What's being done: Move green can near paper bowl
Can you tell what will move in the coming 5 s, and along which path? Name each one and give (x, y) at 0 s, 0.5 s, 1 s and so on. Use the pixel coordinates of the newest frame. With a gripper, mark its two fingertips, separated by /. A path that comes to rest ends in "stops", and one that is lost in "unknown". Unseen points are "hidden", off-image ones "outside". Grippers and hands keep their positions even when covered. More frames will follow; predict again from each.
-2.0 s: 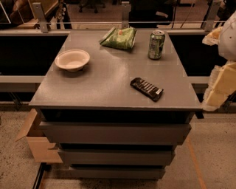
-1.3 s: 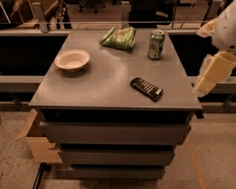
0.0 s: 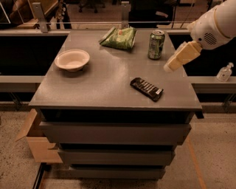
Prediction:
green can: (156, 45) (156, 45) (156, 45) (156, 45) (156, 45) (156, 45) (156, 45) (157, 44) (158, 44) (158, 37) (156, 32)
robot gripper: (167, 69)/(170, 62) (162, 62)/(165, 56) (155, 56)/(160, 49) (149, 49)/(154, 43) (145, 46)/(151, 39) (143, 46)/(150, 37) (142, 48)/(150, 37) (144, 47)/(150, 38) (146, 44)/(151, 38) (147, 38)/(152, 32) (145, 34)/(149, 28)

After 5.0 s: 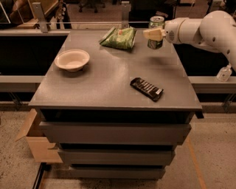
green can: (156, 32) (149, 33) (135, 35) (126, 42) (117, 50) (110, 55) (103, 56) (101, 56) (100, 57) (98, 57) (98, 56)
robot gripper: (145, 34)/(149, 28) (139, 34)/(143, 28) (125, 37)/(129, 30) (115, 43)/(120, 36) (107, 52)/(111, 44) (100, 58)/(104, 50) (93, 58)/(97, 50) (91, 58)/(96, 50) (90, 59)/(94, 51) (89, 59)/(93, 51) (88, 61)/(95, 48)

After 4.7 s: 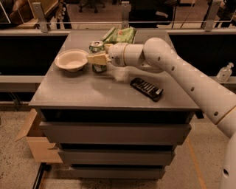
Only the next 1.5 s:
robot gripper: (88, 59)/(93, 51) (87, 62)/(95, 47) (92, 64)/(102, 44) (96, 65)/(108, 42)

